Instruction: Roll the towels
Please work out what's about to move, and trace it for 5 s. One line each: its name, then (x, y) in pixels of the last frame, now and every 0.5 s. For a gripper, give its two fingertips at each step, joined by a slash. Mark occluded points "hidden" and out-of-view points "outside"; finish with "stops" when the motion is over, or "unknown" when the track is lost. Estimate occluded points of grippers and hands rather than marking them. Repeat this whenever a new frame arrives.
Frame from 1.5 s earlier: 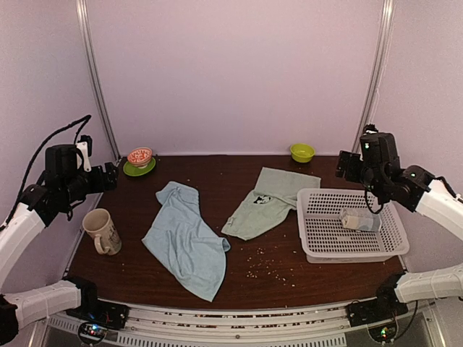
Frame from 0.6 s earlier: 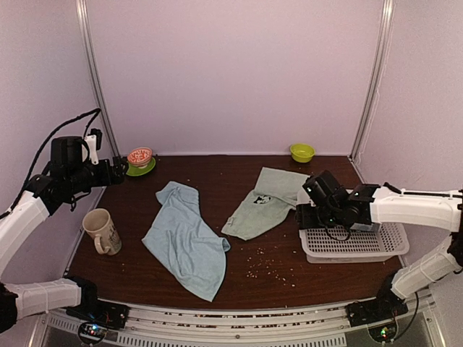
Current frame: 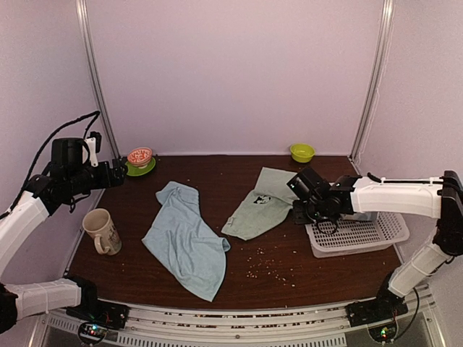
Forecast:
white plastic basket: (350, 220) (349, 208) (347, 195) (346, 183) (346, 183) (345, 184) (344, 187) (342, 190) (341, 197) stops
rolled patterned towel: (358, 211) (357, 201) (356, 190) (355, 180) hidden hidden hidden (346, 183) (340, 188) stops
green panda towel: (269, 202) (269, 202) (269, 202) (269, 202) (269, 202) (267, 195) (262, 173) (258, 153) (258, 145) (240, 132) (252, 219)
robot's left gripper: (102, 172)/(127, 168) (102, 174)/(128, 170) (106, 175)/(131, 171) (107, 175)/(132, 171) (109, 175)/(134, 171) (112, 176)/(136, 172) (113, 176)/(137, 173) (121, 179)/(145, 178) (151, 205)/(175, 206) (166, 224)/(188, 226) (174, 222)/(191, 225)
robot's right gripper: (301, 213)/(306, 213) (309, 181)/(314, 181) (306, 167)/(310, 166) (291, 163)/(312, 159) (244, 203)/(261, 198) (230, 227)/(246, 222) (235, 217)/(235, 217) (235, 97)/(236, 97) (252, 87)/(252, 87) (258, 43)/(258, 43) (279, 157)/(279, 157)

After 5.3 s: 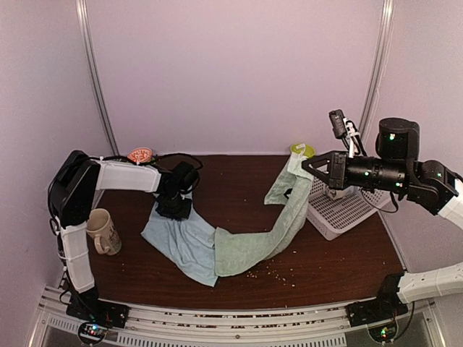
white plastic basket: (341, 197) (341, 197) (341, 197) (341, 197) (345, 193) (346, 183) stops
rolled patterned towel: (340, 188) hidden hidden (340, 188) (344, 184) (349, 175) stops
green panda towel: (268, 228) (266, 236) (260, 244) (255, 252) stops
light blue towel: (183, 233) (143, 207) stops
robot's left gripper: (177, 216)/(177, 216) (129, 178)/(148, 177) (150, 188)/(175, 190) (151, 200)/(175, 201) (150, 206)/(172, 207) (149, 210)/(171, 210) (152, 210)/(175, 211) (175, 222)/(197, 225) (191, 238)/(209, 231) (206, 248)/(219, 237) (208, 252)/(217, 244)
robot's right gripper: (304, 164)/(304, 164) (270, 178)/(270, 178) (247, 221)/(272, 214) (288, 238)/(299, 236) (297, 214)/(309, 216) (292, 186)/(304, 190) (273, 169)/(296, 174) (253, 230)/(270, 223) (270, 232)/(289, 226) (282, 218)/(302, 214) (287, 215)/(306, 212)

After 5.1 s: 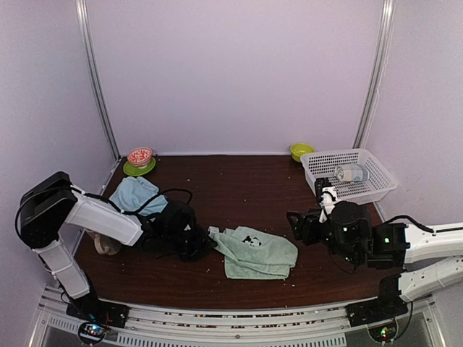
green panda towel: (255, 252) (255, 252) (255, 252) (255, 252) (255, 252) (244, 235) (194, 131) (195, 208) (195, 220) stops
robot's left gripper: (209, 251)/(216, 244) (210, 243)/(213, 240) (194, 242)/(208, 229) (206, 242)/(219, 229) (210, 239)/(211, 238) (204, 221)/(204, 221) (192, 59)/(192, 59) (205, 226)/(206, 226) (219, 233)/(235, 238) (175, 214)/(197, 218) (142, 220)/(164, 220)
robot's right gripper: (288, 214)/(307, 211) (290, 215)/(309, 212) (290, 215)/(309, 212) (289, 217)/(309, 214) (288, 217)/(308, 213) (291, 216)/(311, 212) (326, 166)/(346, 168) (298, 203)/(318, 200) (261, 223)/(277, 226) (223, 235)/(240, 236) (209, 250)/(226, 250)

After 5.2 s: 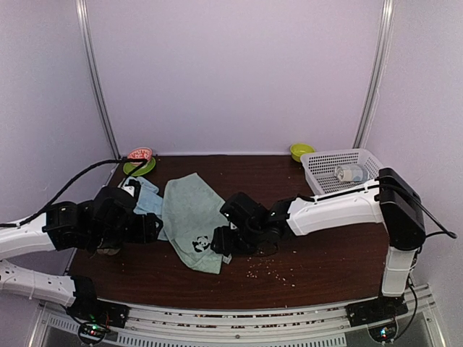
green panda towel: (195, 221) (196, 222) (196, 223) (196, 223) (197, 222) (200, 219) (208, 218) (225, 229) (278, 242) (300, 248) (297, 247)
robot's left gripper: (140, 223)/(162, 223) (139, 227)/(161, 226) (141, 230)/(162, 229) (145, 232)/(166, 232) (146, 235)/(167, 235) (146, 236)/(168, 236) (146, 224)/(168, 224) (161, 209)/(181, 206) (170, 193)/(190, 191) (221, 226)/(238, 236) (265, 238)/(287, 248)
robot's right gripper: (212, 246)/(231, 248) (212, 246)/(229, 247) (233, 255)/(235, 255) (224, 252)/(242, 248) (222, 255)/(235, 245) (225, 258)/(226, 258) (257, 249)/(257, 249) (292, 272)/(292, 272) (319, 142)/(319, 142) (300, 167)/(300, 167) (311, 161)/(311, 161)

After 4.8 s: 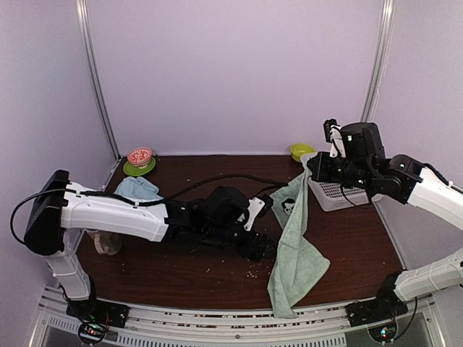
green panda towel: (297, 247) (297, 248) (288, 239) (257, 226) (264, 234) (263, 234) (263, 234) (263, 234) (258, 228) (249, 218) (244, 216)
robot's left gripper: (257, 235)/(276, 248) (271, 242)/(292, 250) (255, 240)/(255, 240) (233, 202)/(235, 204) (205, 219)/(223, 230) (189, 217)/(200, 217) (197, 218)/(205, 217) (200, 221)/(207, 220) (201, 211)/(201, 211) (153, 169)/(153, 169) (143, 176)/(143, 176)
robot's right gripper: (310, 163)/(310, 163) (308, 161)/(308, 161) (318, 154)/(318, 154) (320, 186)/(320, 187) (321, 191)/(321, 191) (322, 193)/(323, 193) (322, 194)/(323, 194) (322, 193)/(322, 193) (325, 191)/(325, 191) (346, 161)/(346, 161) (345, 165)/(345, 165)

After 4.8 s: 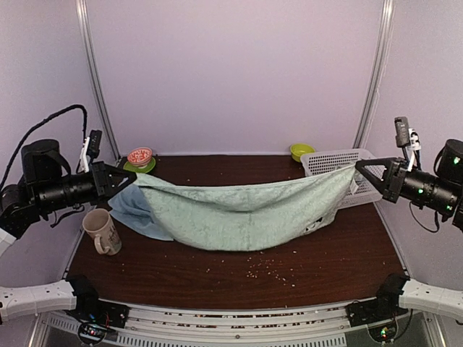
green panda towel: (244, 212) (243, 222) (243, 231) (243, 236) (243, 240) (243, 241) (243, 242) stops
robot's left gripper: (136, 176)/(136, 176) (170, 193)/(171, 193) (180, 199)/(180, 199) (172, 215)/(172, 215) (169, 216)/(169, 216) (167, 221)/(167, 221) (164, 224)/(164, 223) (164, 233)/(164, 233) (163, 236)/(163, 236) (164, 245)/(164, 245) (163, 246)/(163, 246)
robot's right gripper: (356, 164)/(356, 164) (319, 198)/(319, 198) (312, 198)/(313, 198) (318, 212)/(318, 212) (319, 217)/(319, 217) (318, 231)/(318, 231) (317, 233)/(318, 233) (320, 240)/(320, 240) (320, 243)/(320, 243) (318, 253)/(318, 253) (315, 256)/(320, 257)

